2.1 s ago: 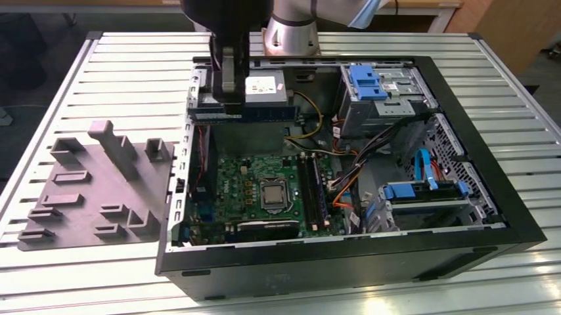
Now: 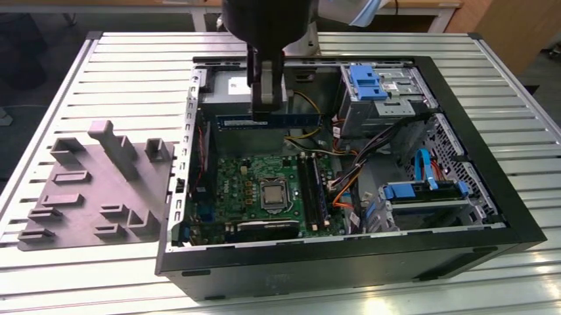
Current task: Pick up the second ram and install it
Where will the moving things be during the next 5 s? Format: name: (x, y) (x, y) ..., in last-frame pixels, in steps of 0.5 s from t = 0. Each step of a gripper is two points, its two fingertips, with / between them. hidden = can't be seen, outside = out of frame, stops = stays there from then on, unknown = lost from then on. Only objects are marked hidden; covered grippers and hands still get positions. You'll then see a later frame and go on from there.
blue RAM stick: (268, 122) (272, 123) (276, 125) (279, 128) (282, 130) (284, 132) (285, 135) (286, 138) (287, 141) (287, 144) (287, 148)
gripper: (262, 122)/(262, 123) (267, 124)/(267, 125) (270, 126)/(270, 127) (274, 128)/(274, 129) (277, 131)/(277, 131) (279, 133)/(279, 134) (280, 136)/(280, 137) (280, 139)/(280, 139) (281, 142)/(281, 143) (281, 145)/(281, 146) (282, 148)/(282, 149)

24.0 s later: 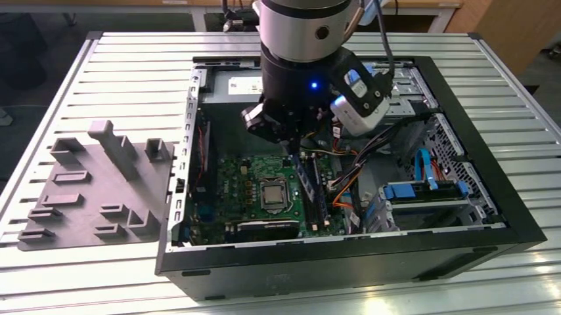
gripper: (293, 152)/(292, 153) (294, 153)/(293, 153) (294, 154)/(293, 154) (295, 154)/(294, 154) (295, 154)/(294, 154) (296, 154)/(295, 154) (298, 154)/(297, 155) (298, 156)/(297, 156) (299, 156)/(298, 156) (301, 157)/(301, 157) (306, 157)/(305, 157)

